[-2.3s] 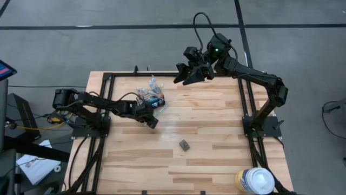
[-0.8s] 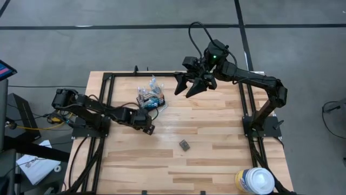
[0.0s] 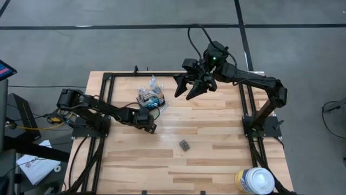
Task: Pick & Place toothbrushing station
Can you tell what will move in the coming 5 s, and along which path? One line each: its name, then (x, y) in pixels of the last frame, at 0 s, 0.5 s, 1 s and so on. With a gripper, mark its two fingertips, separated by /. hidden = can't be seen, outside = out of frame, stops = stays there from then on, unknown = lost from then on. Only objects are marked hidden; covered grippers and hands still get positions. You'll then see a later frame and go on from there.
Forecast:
green toothbrush in clear wrapper: (158, 113) (161, 118) (167, 125) (162, 105) (155, 81) (159, 77) (161, 75) (156, 71) (159, 70) (165, 70) (165, 70)
robot's left gripper: (145, 125)/(150, 127) (148, 127)/(149, 127) (161, 144)/(161, 144) (163, 118)/(163, 118) (152, 92)/(152, 92) (164, 92)/(164, 92) (165, 97)/(165, 97) (160, 86)/(160, 86) (161, 86)/(161, 86) (172, 91)/(172, 91) (169, 88)/(169, 88)
robot's right gripper: (186, 99)/(176, 97) (186, 99)/(176, 97) (186, 99)/(176, 97) (182, 91)/(172, 88) (173, 75)/(166, 70) (165, 77)/(159, 73) (166, 73)/(160, 70) (166, 72)/(161, 69) (165, 74)/(160, 71) stops

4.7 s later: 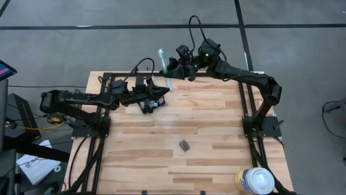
green toothbrush in clear wrapper: (165, 70) (165, 70) (168, 67) (162, 77) (156, 83) (155, 77) (155, 80) (155, 82) (157, 82) (156, 82) (151, 91)
robot's left gripper: (169, 88)/(169, 88) (169, 88)/(169, 88) (163, 89)/(164, 92) (143, 62)/(145, 68) (147, 62)/(146, 68) (144, 62)/(142, 69) (151, 65)/(148, 72) (150, 64)/(149, 68) (150, 67)/(150, 67) (147, 69)/(147, 69) (144, 79)/(144, 79)
robot's right gripper: (163, 75)/(159, 73) (161, 74)/(161, 74) (162, 71)/(162, 71) (160, 83)/(160, 83) (151, 87)/(151, 87) (152, 84)/(152, 84) (152, 83)/(151, 83) (151, 86)/(151, 86) (152, 86)/(150, 85) (157, 86)/(152, 83) (159, 79)/(154, 77)

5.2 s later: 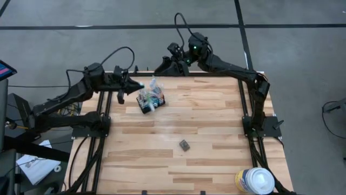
robot's left gripper: (144, 86)/(144, 86) (144, 86)/(144, 87) (139, 85)/(139, 85) (139, 87)/(139, 88) (142, 92)/(142, 92) (144, 100)/(144, 101) (144, 99)/(145, 104) (141, 94)/(143, 101) (127, 79)/(128, 87) (115, 82)/(111, 90) (99, 89)/(94, 100)
robot's right gripper: (159, 75)/(155, 73) (159, 71)/(154, 69) (159, 71)/(154, 69) (159, 72)/(154, 70) (158, 74)/(153, 72) (157, 73)/(153, 72) (157, 74)/(153, 72) (157, 75)/(153, 73) (163, 66)/(156, 63) (179, 67)/(169, 64) (235, 81)/(222, 70)

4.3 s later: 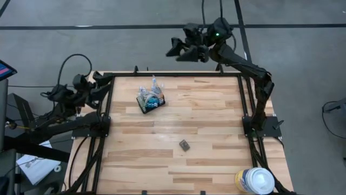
robot's left gripper: (114, 76)/(113, 84) (109, 87)/(105, 97) (95, 89)/(92, 100) (90, 92)/(86, 103) (111, 93)/(109, 101) (129, 94)/(131, 101) (133, 96)/(135, 102) stops
robot's right gripper: (174, 58)/(165, 55) (210, 67)/(196, 59) (247, 100)/(238, 87) (254, 116)/(248, 103) (235, 117)/(230, 107) (227, 121)/(222, 111) (225, 128)/(220, 119) (222, 130)/(218, 121) (219, 128)/(216, 120) (215, 119)/(215, 112) (215, 119)/(215, 111)

